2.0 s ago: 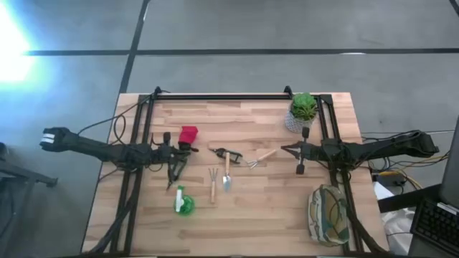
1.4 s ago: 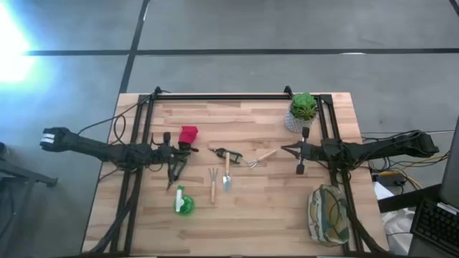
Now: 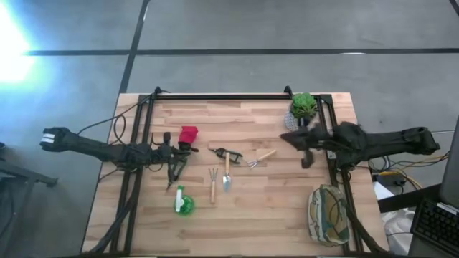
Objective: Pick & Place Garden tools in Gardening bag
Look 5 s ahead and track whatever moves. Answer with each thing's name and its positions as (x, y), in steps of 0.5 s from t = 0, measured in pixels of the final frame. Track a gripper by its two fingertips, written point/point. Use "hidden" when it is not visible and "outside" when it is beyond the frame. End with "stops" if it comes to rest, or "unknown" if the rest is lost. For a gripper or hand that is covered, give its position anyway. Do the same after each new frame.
robot's right gripper: (278, 136)/(278, 136) (265, 148)/(265, 148) (266, 153)/(266, 153) (291, 161)/(291, 161) (310, 178)/(310, 178) (325, 181)/(325, 181) (329, 180)/(329, 180) (331, 184)/(332, 179) (333, 187)/(334, 181) (330, 187)/(332, 181) (329, 188)/(329, 187)

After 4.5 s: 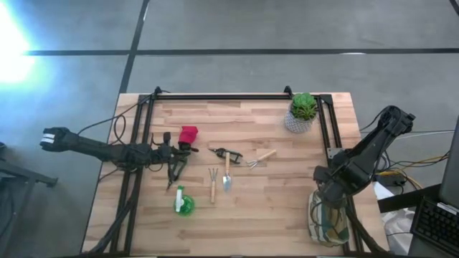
camouflage gardening bag: (328, 215) (328, 215) (325, 214) (312, 205) (294, 200) (274, 202) (259, 204) (249, 204) (242, 202) stops
robot's right gripper: (330, 187)/(332, 181) (329, 188)/(329, 187) (321, 187)/(321, 187) (295, 181)/(295, 181) (269, 181)/(269, 181) (245, 194)/(245, 194) (231, 195)/(231, 195) (222, 199)/(222, 199) (217, 191)/(217, 191) stops

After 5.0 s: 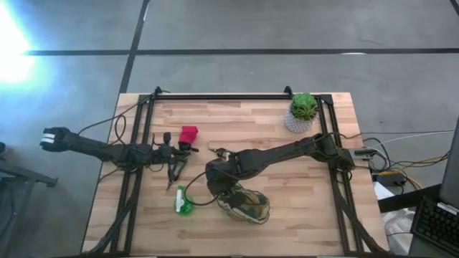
robot's right gripper: (219, 193)/(217, 189) (220, 193)/(217, 186) (227, 190)/(223, 183) (243, 193)/(241, 189) (240, 198)/(240, 198) (242, 192)/(242, 192) (242, 188)/(242, 188) (244, 191)/(244, 191) (245, 197)/(245, 197) (249, 192)/(249, 192) (248, 201)/(248, 201)

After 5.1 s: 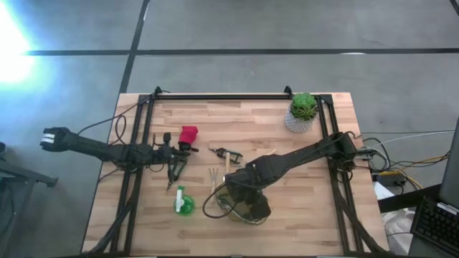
robot's right gripper: (247, 203)/(247, 203) (239, 204)/(239, 204) (237, 218)/(237, 218) (246, 208)/(246, 208) (259, 186)/(259, 186) (239, 190)/(239, 190) (243, 200)/(242, 194) (252, 205)/(251, 200) stops

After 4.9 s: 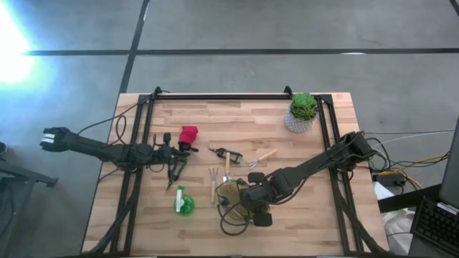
robot's left gripper: (190, 155)/(190, 155) (190, 155)/(190, 155) (190, 155)/(190, 155) (190, 155)/(190, 155) (190, 155)/(190, 155) (190, 155)/(190, 155) (190, 155)/(190, 155) (191, 154)/(191, 154) (193, 160)/(193, 160) (200, 171)/(200, 171) (219, 193)/(219, 193)
robot's right gripper: (251, 207)/(250, 201) (250, 205)/(250, 205) (248, 207)/(248, 207) (249, 203)/(249, 203) (247, 202)/(247, 202) (248, 199)/(248, 199) stops

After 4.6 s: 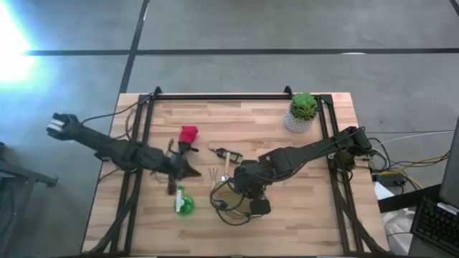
robot's left gripper: (202, 177)/(202, 177) (223, 195)/(223, 195) (235, 200)/(235, 200) (240, 192)/(240, 192) (241, 192)/(241, 192) (241, 192)/(241, 192) (241, 192)/(241, 192) (243, 184)/(243, 184) (246, 172)/(246, 172) (240, 165)/(240, 165) (233, 158)/(233, 158)
robot's right gripper: (245, 197)/(245, 196) (245, 197)/(245, 196) (245, 197)/(245, 196) (245, 197)/(245, 196) (244, 196)/(244, 195) (246, 199)/(245, 191) (258, 195)/(257, 186) (272, 178)/(273, 171) (277, 174)/(279, 168) stops

